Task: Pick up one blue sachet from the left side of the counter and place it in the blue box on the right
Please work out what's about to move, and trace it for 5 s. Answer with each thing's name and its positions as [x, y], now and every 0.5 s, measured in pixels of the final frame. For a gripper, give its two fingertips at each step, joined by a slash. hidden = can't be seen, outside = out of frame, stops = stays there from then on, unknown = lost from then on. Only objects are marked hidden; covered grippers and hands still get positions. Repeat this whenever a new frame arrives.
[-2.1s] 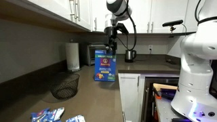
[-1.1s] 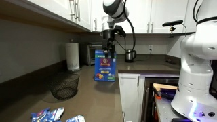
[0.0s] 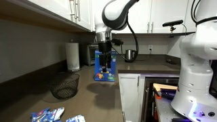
blue snack sachet: [76, 120] [76, 120] [76, 120] [76, 120] [76, 120] [76, 120] [75, 120] [75, 120] [82, 114] [89, 109] [95, 94]
gripper: [109, 69]/[105, 72] [105, 74]/[103, 80] [89, 83]/[89, 93] [76, 97]/[77, 108] [73, 103]/[75, 115] [74, 107]/[77, 119] [75, 112]/outside [75, 118]/outside outside [91, 115]/[92, 116] [98, 94]/[98, 94]

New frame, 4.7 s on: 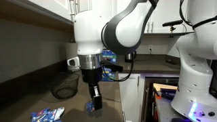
blue snack sachet: [93, 106] [96, 83] [100, 60] [103, 42] [103, 44] [104, 46] [105, 47] [106, 49] hidden hidden hidden
gripper: [95, 107]/[96, 108] [100, 80]/[100, 81] [105, 55]/[105, 56] [104, 42]/[104, 43] [103, 45]/[103, 45] [106, 47]/[106, 47] [108, 48]/[108, 48] [108, 50]/[108, 50] [108, 50]/[105, 52] [105, 47]/[99, 51] [107, 45]/[101, 50]

